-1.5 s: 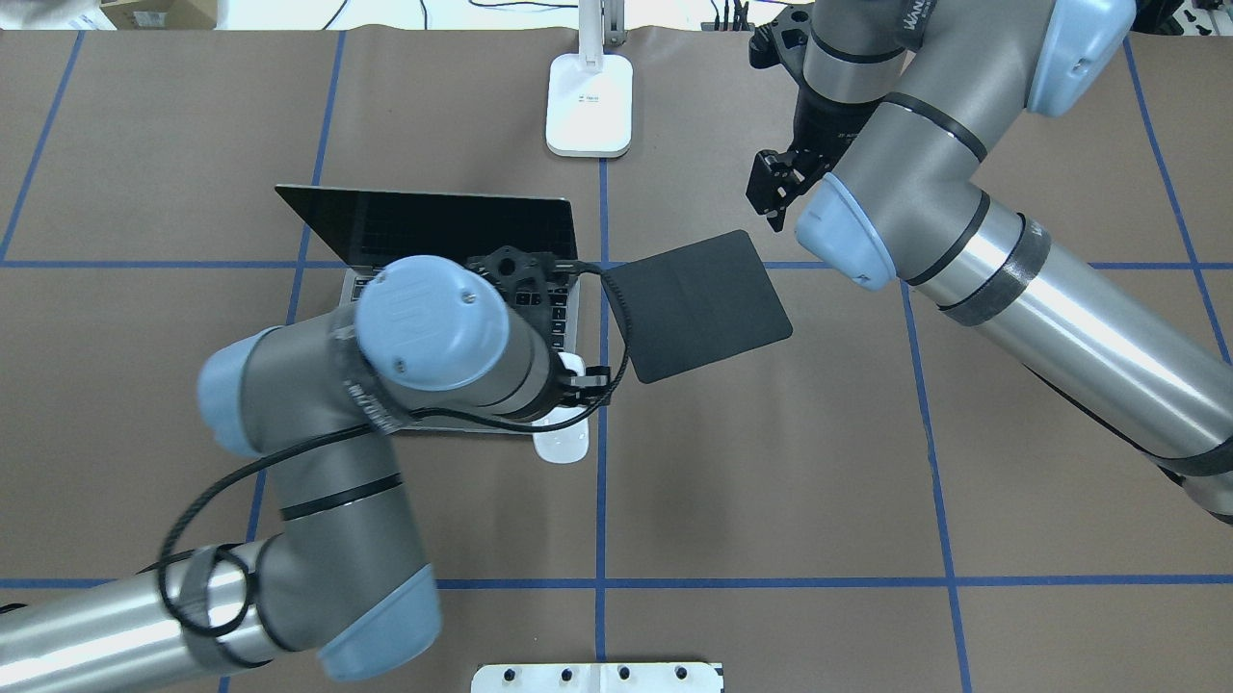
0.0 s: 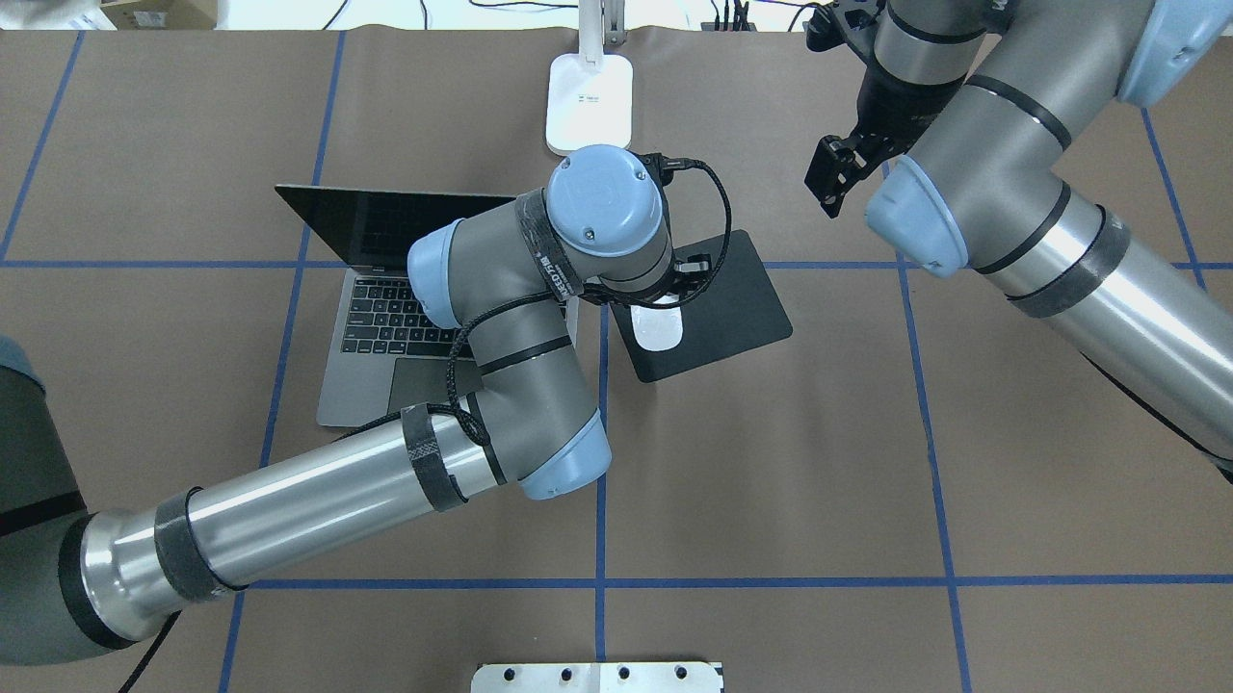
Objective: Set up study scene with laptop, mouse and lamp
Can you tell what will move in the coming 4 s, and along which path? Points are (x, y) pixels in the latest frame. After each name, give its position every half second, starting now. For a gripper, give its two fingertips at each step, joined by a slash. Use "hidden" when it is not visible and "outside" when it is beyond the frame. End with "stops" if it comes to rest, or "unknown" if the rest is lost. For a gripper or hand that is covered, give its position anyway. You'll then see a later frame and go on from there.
robot's left gripper: (629, 300)/(675, 294) (641, 293)/(687, 285) (636, 284)/(687, 275) (625, 283)/(696, 271) (547, 331)/(624, 326) (369, 333)/(454, 348) (127, 258)/(209, 285) outside outside
robot's right gripper: (835, 210)/(905, 178) (873, 200)/(942, 166) (885, 199)/(953, 163) (887, 196)/(956, 160) (925, 194)/(995, 157) (1037, 165)/(1116, 132) (1199, 174)/outside (1231, 207)/outside outside

